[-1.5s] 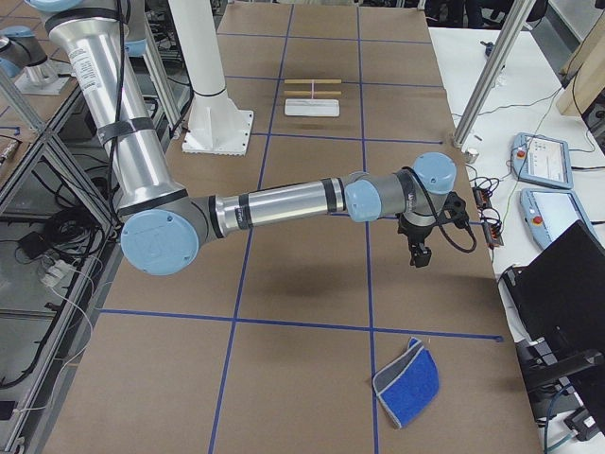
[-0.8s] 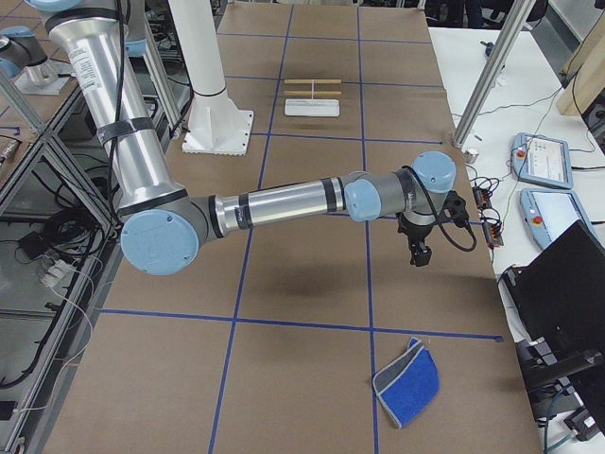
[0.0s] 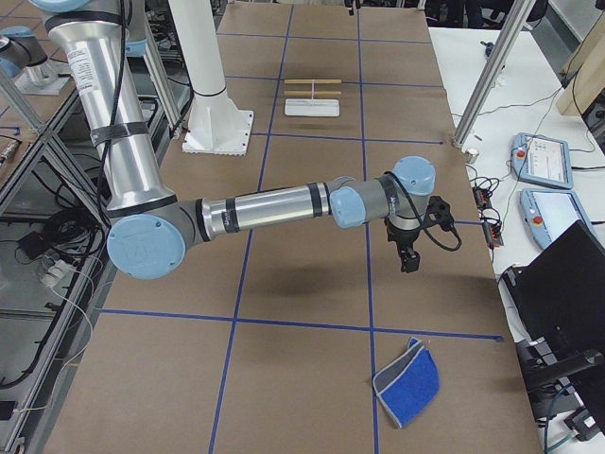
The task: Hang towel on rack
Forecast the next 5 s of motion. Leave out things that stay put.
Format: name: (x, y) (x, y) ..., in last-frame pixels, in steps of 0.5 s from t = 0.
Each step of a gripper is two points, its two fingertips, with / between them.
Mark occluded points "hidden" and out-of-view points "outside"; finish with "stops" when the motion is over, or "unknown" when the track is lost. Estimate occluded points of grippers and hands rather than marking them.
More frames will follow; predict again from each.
blue towel: (407, 383) (407, 383) (407, 383) (408, 382) (409, 381) (409, 379) (405, 312) (400, 234) (395, 164) (386, 135) (378, 105)
robot's left gripper: (356, 8)/(349, 14) (355, 12)/(349, 18) (355, 12)/(349, 18) (357, 12)/(351, 18) (357, 12)/(351, 18) (357, 12)/(351, 18) (360, 11)/(355, 17) (366, 16)/(365, 18) (367, 36)/(373, 35) (362, 55)/(377, 51) (355, 64)/(373, 59)
robot's right gripper: (393, 239)/(405, 267) (392, 268)/(408, 295) (398, 308)/(420, 332) (399, 341)/(425, 362) (403, 346)/(426, 362) (417, 354)/(420, 356) (444, 308)/(445, 309) (413, 194)/(414, 195) (385, 124)/(385, 125) (370, 87)/(369, 88) (367, 76)/(366, 77)

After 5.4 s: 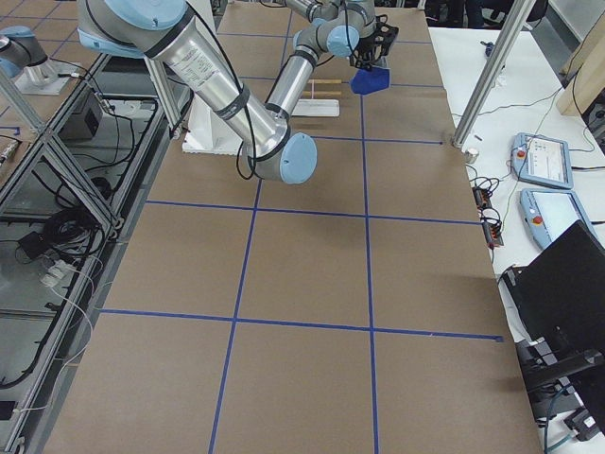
blue towel: (371, 80) (368, 78) (367, 77) (365, 76) (364, 77) (359, 86) (355, 85) (352, 83) (370, 72) (388, 60) (404, 49)
robot's left gripper: (352, 66)/(371, 61) (351, 66)/(370, 61) (349, 68)/(366, 64) (355, 69)/(359, 68) (358, 66)/(359, 66) (366, 60)/(366, 59) (364, 52)/(364, 51) (359, 52)/(359, 52) (363, 54)/(363, 54) (384, 48)/(384, 48) (407, 26)/(407, 26)
robot's right gripper: (368, 70)/(368, 71) (367, 68)/(366, 69) (366, 67)/(365, 68) (364, 65)/(364, 66) (365, 64)/(361, 71) (363, 67)/(353, 88) (362, 69)/(353, 91) (363, 72)/(356, 94) (367, 72)/(361, 95) (372, 72)/(366, 95) (377, 75)/(372, 98)

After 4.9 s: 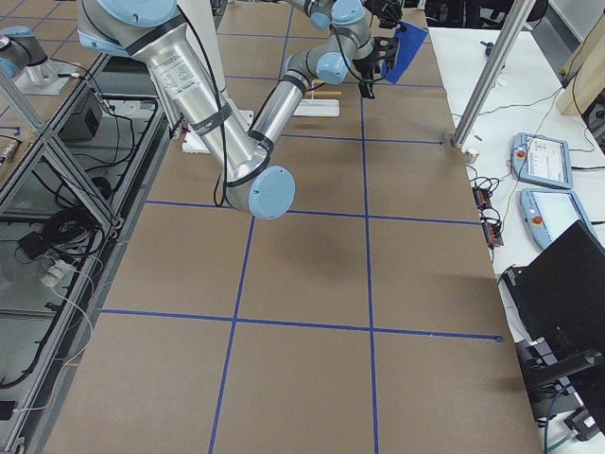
blue towel: (402, 51) (411, 42) (393, 43) (368, 55) (339, 75) (311, 96) (306, 93) (306, 88) (306, 84) stops
robot's left gripper: (401, 32)/(401, 32) (411, 21)/(411, 21) (398, 30)/(398, 30) (370, 35)/(370, 35) (349, 49)/(349, 49) (316, 72)/(316, 72) (309, 69)/(308, 69) (307, 63)/(306, 63) (313, 60)/(313, 60) (316, 63)/(316, 63) (318, 64)/(318, 64)
robot's right gripper: (376, 74)/(371, 97) (378, 75)/(373, 99) (377, 78)/(372, 101) (376, 80)/(371, 104) (375, 84)/(370, 107) (374, 92)/(369, 116) (373, 94)/(369, 118) (372, 97)/(368, 121) (374, 126)/(369, 150) (369, 164)/(364, 188) (368, 171)/(365, 195)

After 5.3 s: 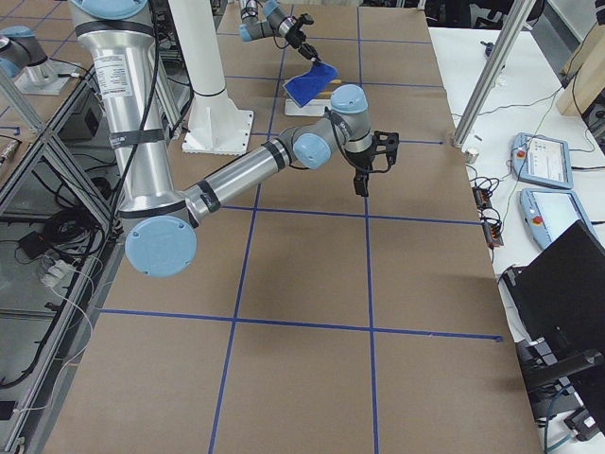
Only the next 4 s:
robot's left gripper: (320, 64)/(318, 65) (326, 58)/(320, 59) (356, 35)/(353, 40) (384, 7)/(382, 19) (376, 3)/(373, 15) (364, 0)/(362, 8) (354, 0)/(353, 8) stops
robot's right gripper: (369, 171)/(365, 195) (369, 172)/(366, 196) (371, 177)/(368, 201) (374, 190)/(373, 213) (381, 213)/(381, 238) (382, 241)/(385, 269) (380, 249)/(383, 278) (382, 247)/(385, 276) (383, 245)/(386, 275)

